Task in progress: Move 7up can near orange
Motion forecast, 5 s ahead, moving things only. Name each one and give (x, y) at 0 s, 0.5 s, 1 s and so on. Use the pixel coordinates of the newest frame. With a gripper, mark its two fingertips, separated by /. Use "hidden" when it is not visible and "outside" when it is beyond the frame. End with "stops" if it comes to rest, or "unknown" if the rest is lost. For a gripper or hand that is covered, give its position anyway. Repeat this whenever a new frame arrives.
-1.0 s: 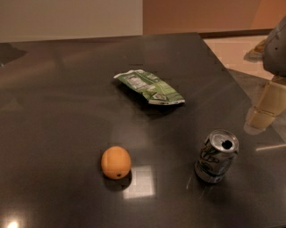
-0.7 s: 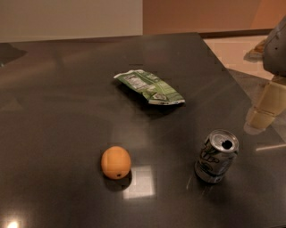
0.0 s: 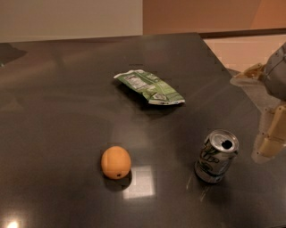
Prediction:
silver 7up can: (216, 156) (216, 156) (216, 156) (216, 156) (215, 156) (207, 154) (187, 153) (168, 153) (153, 156) (151, 155) (150, 153)
robot gripper: (231, 81)/(256, 161) (220, 95)/(248, 172) (210, 108)/(240, 183) (202, 120)/(230, 186) (202, 128)/(221, 173) (196, 131)/(210, 165) (176, 130)/(188, 163) (157, 130)/(168, 163) (141, 134)/(151, 166) (139, 133)/(148, 165) (138, 131)/(147, 163)

